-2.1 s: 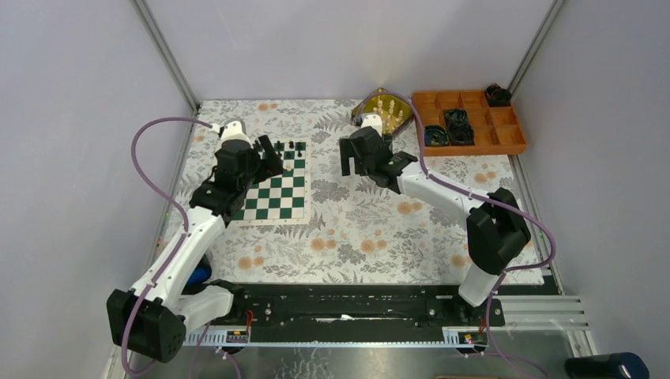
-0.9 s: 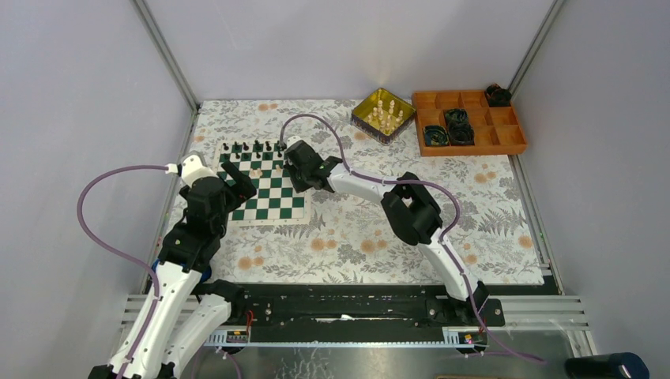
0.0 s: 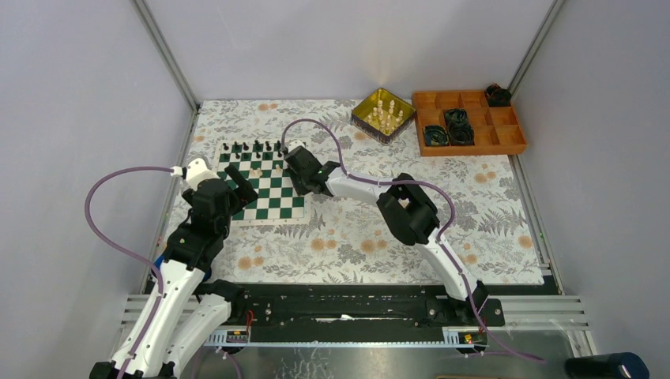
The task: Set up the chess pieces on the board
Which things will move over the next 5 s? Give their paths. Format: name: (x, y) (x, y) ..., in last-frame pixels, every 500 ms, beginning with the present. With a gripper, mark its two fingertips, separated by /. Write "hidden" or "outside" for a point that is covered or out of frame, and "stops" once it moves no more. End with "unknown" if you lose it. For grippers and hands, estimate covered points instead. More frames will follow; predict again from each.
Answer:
green and white chessboard: (262, 181) (266, 183) (282, 188) (303, 191) (318, 190) (327, 189) (332, 189) (337, 190) stops
white pawn: hidden hidden (309, 169) (330, 168) (344, 165) (354, 163) (359, 163) hidden hidden hidden hidden
white pawn: (276, 168) (282, 169) (297, 171) (318, 172) (331, 170) (339, 169) (344, 169) (348, 170) stops
white pawn: (260, 172) (264, 174) (280, 178) (301, 181) (313, 181) (322, 180) (327, 180) (332, 181) stops
white pawn: (253, 173) (258, 175) (274, 179) (294, 182) (307, 183) (316, 182) (321, 182) (325, 183) stops
robot's left gripper: (221, 197)/(248, 182) (221, 197)/(248, 182) (223, 200)/(250, 185) (233, 203)/(256, 190) (245, 206)/(265, 195) (250, 204)/(270, 194) (251, 202)/(270, 192) (251, 194)/(273, 183) stops
robot's right gripper: (300, 188)/(300, 188) (306, 188)/(306, 188) (326, 189)/(326, 189) (350, 186)/(350, 186) (362, 184)/(362, 184) (371, 180)/(371, 180) (372, 179)/(373, 179) (371, 181)/(384, 180) (362, 164)/(373, 163) (357, 162)/(367, 161) (360, 164)/(361, 164)

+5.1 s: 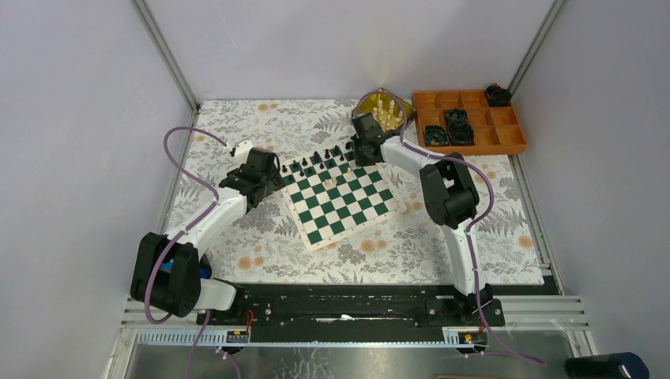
robot's right gripper: (360, 164)/(361, 164) (374, 174)/(375, 173) (386, 192)/(387, 192) (384, 191)/(388, 191) (379, 186)/(386, 185) (357, 162)/(369, 159) (348, 163)/(359, 160) (344, 170)/(354, 167) (349, 169)/(349, 169) (354, 173)/(354, 173) (370, 184)/(370, 184)

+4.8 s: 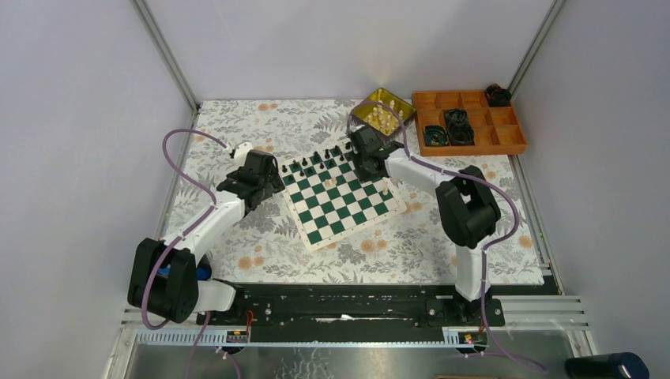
robot's right gripper: (364, 178)/(364, 178) (374, 194)/(374, 194) (372, 195)/(376, 194) (363, 186)/(371, 183) (343, 177)/(351, 174) (333, 174)/(341, 170) (331, 177)/(339, 173) (330, 178)/(337, 174) (333, 177)/(334, 177) (339, 180)/(340, 180) (357, 193)/(358, 193)

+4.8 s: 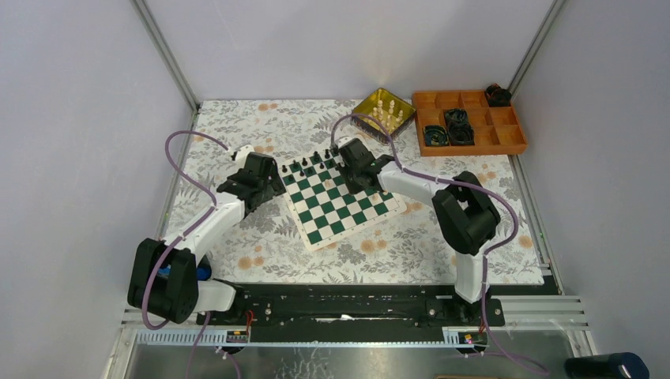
robot's right gripper: (351, 188)/(352, 187) (363, 199)/(364, 199) (363, 196)/(364, 195) (363, 199)/(366, 197) (361, 199)/(367, 196) (338, 175)/(347, 170) (324, 182)/(333, 176) (320, 184)/(329, 178) (324, 182)/(326, 181) (334, 188)/(335, 187) (347, 199)/(348, 198)

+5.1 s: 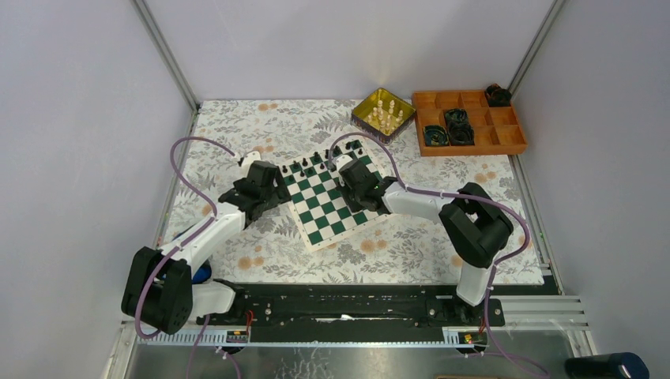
robot's left gripper: (260, 201)/(284, 192) (262, 203)/(286, 195) (263, 203)/(287, 195) (263, 204)/(288, 196) (264, 204)/(289, 196) (264, 201)/(289, 193) (270, 190)/(295, 181) stops
robot's right gripper: (350, 203)/(352, 202) (355, 206)/(356, 205) (353, 205)/(355, 204) (353, 208)/(357, 205) (350, 206)/(357, 201) (339, 146)/(352, 140) (376, 124)/(389, 119) (372, 138)/(382, 133) (377, 136)/(379, 134) (373, 134)/(373, 134) (373, 133)/(373, 133)

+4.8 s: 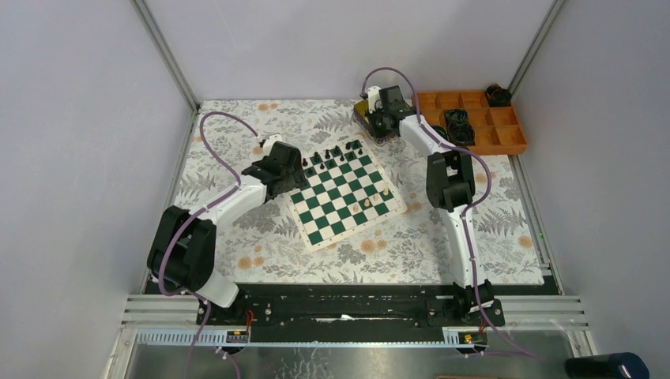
gold tin of white pieces: (383, 114) (383, 114) (382, 98) (390, 101) (405, 121) (417, 149) (429, 177) (433, 187) stops
robot's right gripper: (373, 134)/(373, 134) (373, 133)/(373, 133) (368, 121)/(368, 121) (370, 124)/(370, 124) (398, 159)/(398, 159) (412, 196)/(412, 196) (411, 199)/(411, 199) (410, 203)/(410, 203) (410, 204)/(410, 204) (410, 206)/(418, 205) (421, 182)/(430, 182)

